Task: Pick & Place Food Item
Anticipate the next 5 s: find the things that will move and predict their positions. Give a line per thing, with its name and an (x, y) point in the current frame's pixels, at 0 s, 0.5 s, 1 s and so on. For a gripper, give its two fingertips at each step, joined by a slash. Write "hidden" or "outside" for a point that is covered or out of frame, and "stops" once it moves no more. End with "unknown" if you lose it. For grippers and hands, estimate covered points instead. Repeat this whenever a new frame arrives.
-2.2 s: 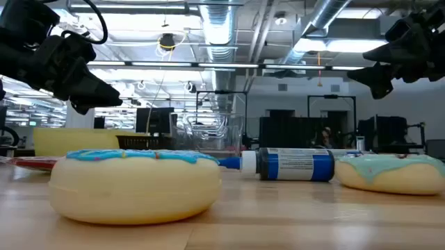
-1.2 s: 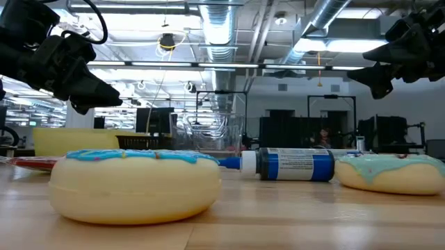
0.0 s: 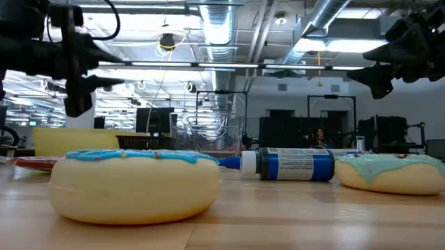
robot's left gripper: (126, 83)/(126, 66) outside outside outside outside outside outside outside outside stops
robot's right gripper: (362, 59)/(347, 76) (355, 49)/(344, 69) outside/(355, 28) outside outside (298, 51)/(302, 65) (311, 123)/(321, 122) (303, 145)/(312, 141) (312, 153)/(321, 149) (314, 151)/(324, 151) (310, 151)/(317, 151)

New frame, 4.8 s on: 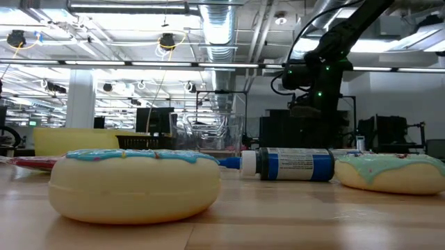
white frosted donut: hidden hidden hidden hidden (291, 108) (271, 46) (248, 7) (236, 5) (234, 3) (216, 9) (174, 42)
robot's left gripper: outside outside outside outside outside (195, 4)/outside (217, 0)/outside (222, 3)/outside (226, 3)/outside (216, 4)/outside (156, 40)/(158, 37)
robot's right gripper: (311, 151)/(319, 152) (309, 151)/(316, 152) (312, 157)/(321, 157) (309, 159)/(316, 159) (296, 121)/(301, 124) (269, 32)/(273, 41) (242, 11)/(247, 18) (235, 7)/(240, 14) (235, 6)/(239, 13) outside/(239, 8) outside

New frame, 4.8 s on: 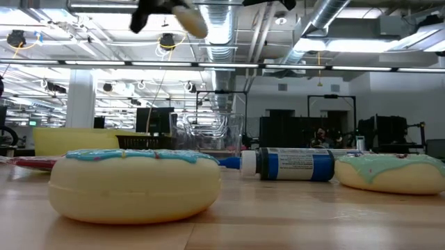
white frosted donut: (190, 20) (150, 74) (144, 103) (151, 123) (155, 135) (156, 137) (156, 140) stops
robot's left gripper: (186, 17)/(187, 12) (137, 70)/(138, 68) (146, 114)/(147, 112) (156, 126)/(156, 124) (157, 131)/(157, 130) (153, 136)/(153, 135) (158, 137)/(159, 136) (160, 115)/(161, 115) (146, 13)/outside outside outside
robot's right gripper: outside/(243, 3) outside outside outside outside outside outside outside outside outside outside

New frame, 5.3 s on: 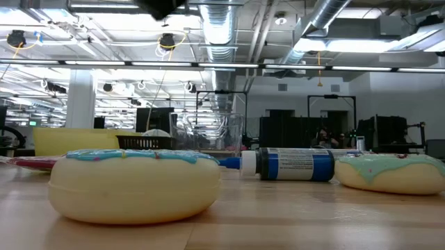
blue frosted donut: (135, 186) (135, 186) (135, 186) (136, 180) (146, 166) (173, 122) (167, 64) (145, 87) (148, 112) (152, 130) (153, 138)
robot's left gripper: (178, 29)/outside (194, 121)/(174, 107) (198, 160)/(176, 156) (190, 174)/(164, 171) (180, 184)/(160, 183) (207, 144)/(201, 137) (167, 63)/(168, 61) (140, 87)/(141, 89) (151, 113)/(151, 117) (158, 128)/(157, 132) (156, 127)/(154, 133)

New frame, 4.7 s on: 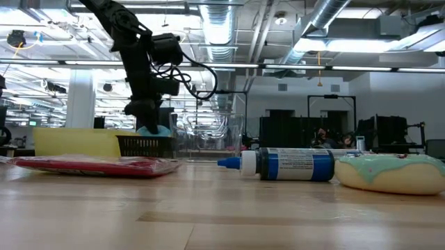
green frosted donut: (391, 174) (391, 174) (391, 174) (391, 174) (391, 174) (391, 174) (392, 174) (391, 173) (382, 149) (309, 8) (291, 6)
robot's left gripper: (158, 128)/(156, 132) (156, 126)/(154, 133) (158, 100)/(157, 107) (166, 28)/(164, 20) outside outside outside outside outside outside outside
robot's right gripper: outside outside outside outside (367, 68)/(380, 84) (382, 146)/(393, 149) (368, 167)/(379, 165) (391, 191)/(402, 186) (369, 159)/(373, 161) (300, 24)/(305, 33) (261, 17)/(266, 23)

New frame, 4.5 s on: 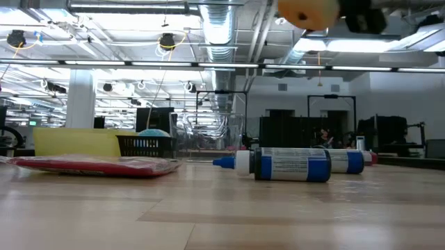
green frosted donut: (309, 8) (291, 6) (273, 3) (256, 0) (247, 0) (239, 0) (230, 0) (195, 189) (62, 189) (0, 196) (0, 208)
robot's left gripper: outside outside outside outside outside outside (217, 0)/outside (202, 11)/outside (175, 6)/outside outside outside
robot's right gripper: (300, 24)/(305, 33) (261, 17)/(266, 23) outside/(257, 6) outside/(251, 8) outside/(251, 8) outside/(250, 4) outside outside outside outside outside

